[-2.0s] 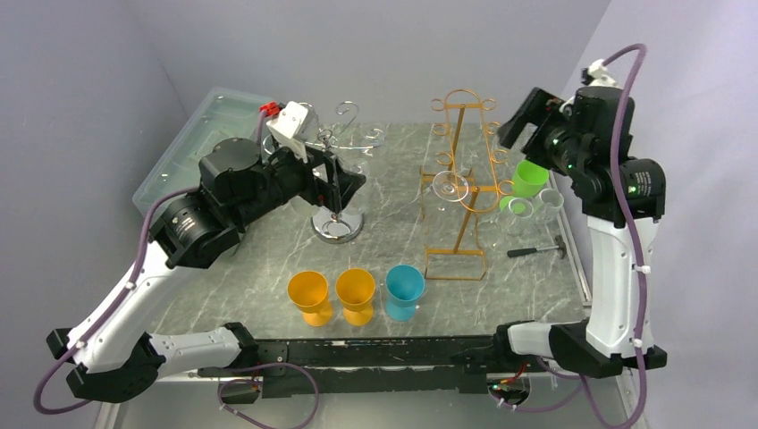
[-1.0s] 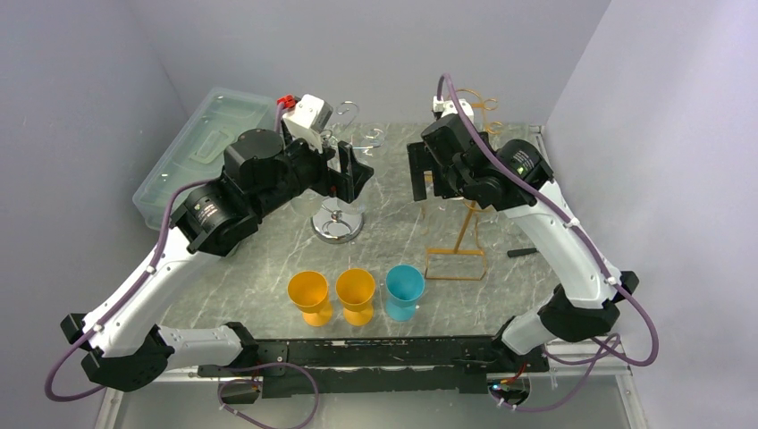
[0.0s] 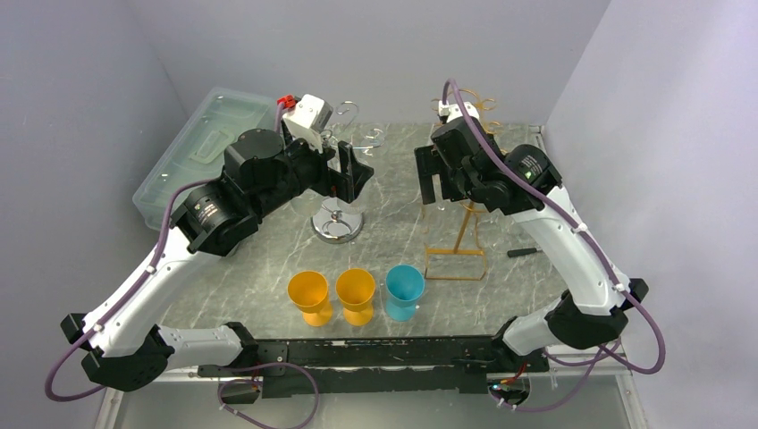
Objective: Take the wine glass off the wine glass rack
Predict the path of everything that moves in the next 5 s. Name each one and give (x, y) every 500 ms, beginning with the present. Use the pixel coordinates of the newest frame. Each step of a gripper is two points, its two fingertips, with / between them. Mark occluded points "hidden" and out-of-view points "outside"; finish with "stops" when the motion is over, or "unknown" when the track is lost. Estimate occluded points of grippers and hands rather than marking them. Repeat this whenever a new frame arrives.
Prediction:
robot's left gripper: (336, 152)/(372, 169) (336, 152)/(372, 169) (336, 152)/(372, 169) (341, 158)/(375, 175) (365, 168)/(389, 194) (376, 173)/(394, 202) (382, 180)/(396, 207) (388, 180)/(400, 207) (399, 182)/(409, 206) (418, 179)/(426, 200) (422, 173)/(431, 192)
robot's right gripper: (430, 188)/(472, 180) (431, 186)/(465, 178) (433, 184)/(464, 176) (429, 178)/(460, 171) (424, 173)/(455, 166) (421, 175)/(453, 168) (420, 180)/(450, 172) (417, 180)/(448, 172) (416, 172)/(447, 165) stops

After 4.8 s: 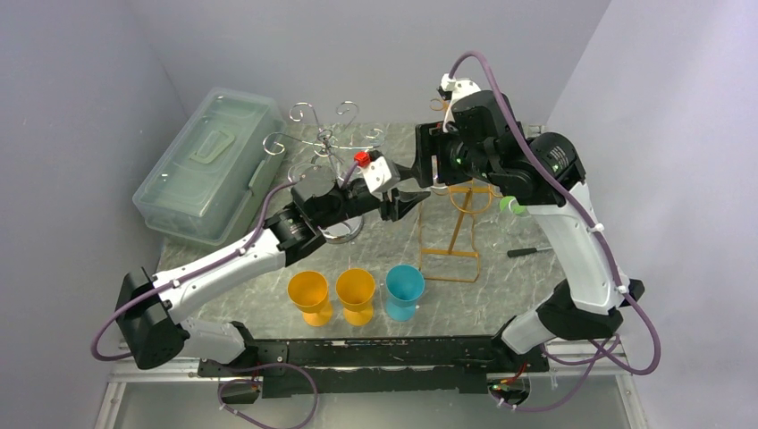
tall clear wine glass: (435, 190) (434, 190) (430, 187) (424, 183) (382, 150) (339, 112) (336, 102) (333, 94) (336, 94) (336, 94) (354, 84)
robot's left gripper: (420, 173)/(430, 193) (424, 174)/(432, 189) (432, 182)/(433, 184) (430, 174)/(432, 177) (406, 130)/(408, 130) (329, 82)/(330, 80) (317, 66)/(317, 64) (316, 63)/(316, 61) (321, 66)/(320, 64) (322, 69)/(321, 66) (330, 94)/(334, 65)
robot's right gripper: (415, 171)/(446, 164) (414, 169)/(445, 163) (414, 164)/(445, 159) (410, 156)/(449, 150) (428, 137)/(464, 130) (416, 129)/(448, 115) (385, 127)/(404, 116) (373, 120)/(385, 113) (370, 113)/(376, 110) (373, 108)/(374, 108) (384, 102)/(384, 102)

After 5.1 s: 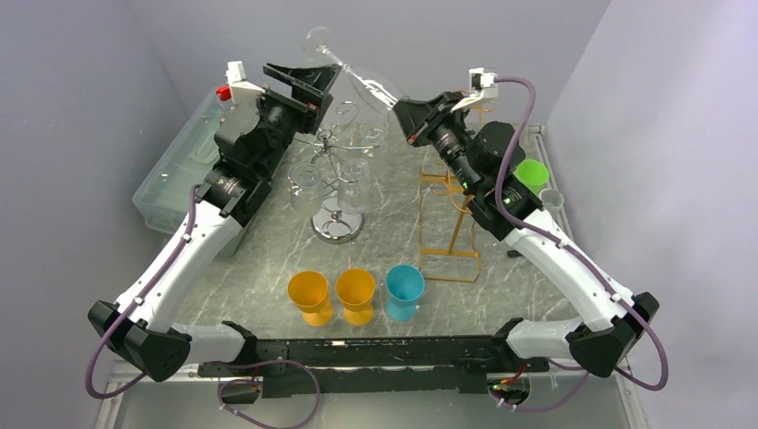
tall clear wine glass: (361, 79) (488, 42) (556, 71) (574, 128) (591, 185) (566, 217) (526, 241) (507, 257) stops
robot's left gripper: (330, 95)/(338, 67) (316, 106)/(341, 94) (315, 124)/(346, 128) (312, 142)/(344, 154) (314, 147)/(346, 162) (317, 151)/(348, 167) (318, 151)/(348, 167) stops
robot's right gripper: (394, 99)/(395, 99) (501, 69)/(502, 69) (583, 83)/(584, 84) (587, 132)/(588, 133) (612, 205)/(613, 207) (585, 241)/(586, 242) (565, 254)/(566, 255) (538, 262)/(538, 263) (529, 260)/(530, 261) (528, 254)/(529, 254) (523, 253)/(529, 257)

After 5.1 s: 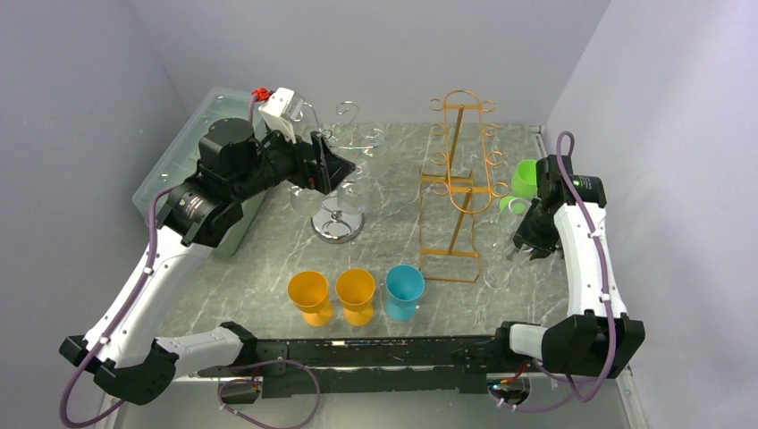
robot's left gripper: (323, 152)/(354, 165) (323, 151)/(354, 164) (316, 138)/(351, 149) (352, 116)/(390, 131) (360, 121)/(397, 133) (360, 120)/(394, 129) (359, 125)/(388, 129) (365, 126)/(388, 129) (368, 126)/(391, 130) (369, 125)/(392, 130) (371, 130)/(394, 136)
robot's right gripper: (521, 251)/(532, 257) (523, 235)/(549, 250) (535, 187)/(567, 209) (504, 138)/(541, 158) (487, 132)/(523, 150) (487, 133)/(523, 150) (485, 136)/(521, 153) stops

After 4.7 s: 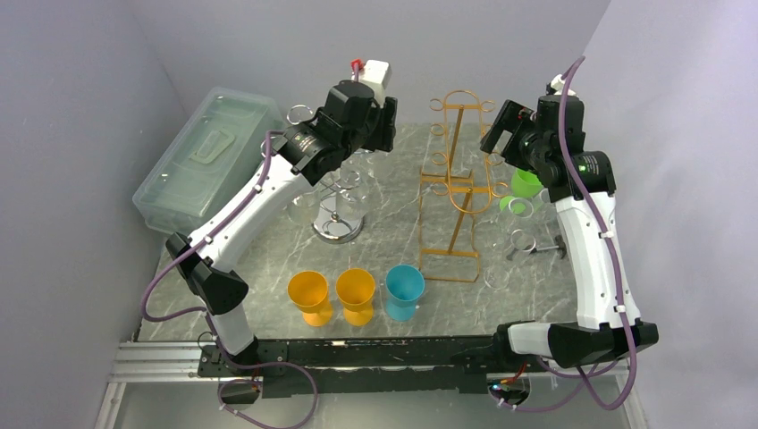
clear ribbed wine glass: (372, 158) (371, 158) (368, 157) (366, 155) (365, 151) (366, 148) (371, 145) (376, 142) (381, 135) (384, 132) (387, 131)
robot's left gripper: (371, 127)/(394, 132) (371, 133)/(393, 138) (365, 132)/(388, 137) (358, 128)/(381, 134) (354, 122)/(377, 128) (353, 115)/(376, 121) (366, 114)/(388, 121) (379, 108)/(401, 116) (388, 103)/(410, 110) (388, 98)/(410, 103) (390, 98)/(412, 103)
robot's right gripper: (485, 141)/(521, 157) (484, 142)/(520, 158) (484, 142)/(520, 158) (484, 142)/(520, 158) (484, 142)/(520, 158) (484, 142)/(520, 158) (483, 140)/(519, 156) (476, 134)/(512, 148) (457, 121)/(493, 132) (430, 119)/(464, 122) (409, 126)/(444, 114)

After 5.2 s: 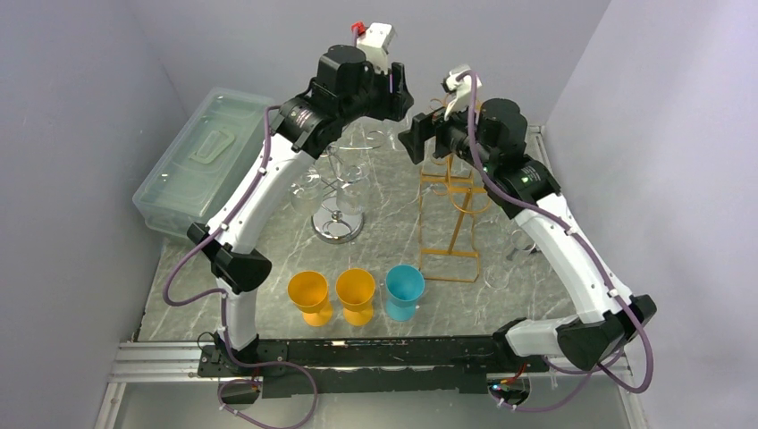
clear ribbed wine glass: (388, 130) (388, 130) (389, 128) (390, 126) (393, 125) (395, 124) (399, 117) (401, 99) (383, 95) (351, 101) (341, 101)
robot's left gripper: (390, 96)/(412, 101) (391, 97)/(412, 101) (388, 93)/(410, 98) (393, 94)/(414, 98) (393, 92)/(413, 95) (391, 80)/(425, 85) (381, 66)/(416, 74) (349, 70)/(385, 87) (312, 106)/(347, 131) (295, 126)/(329, 150) (286, 121)/(319, 140)
robot's right gripper: (400, 134)/(434, 116) (391, 134)/(424, 114) (384, 130)/(416, 109) (382, 133)/(411, 113) (385, 128)/(408, 112) (389, 128)/(413, 113) (391, 121)/(416, 110) (392, 97)/(417, 94) (372, 88)/(390, 94) (341, 91)/(355, 99) (323, 98)/(335, 108)

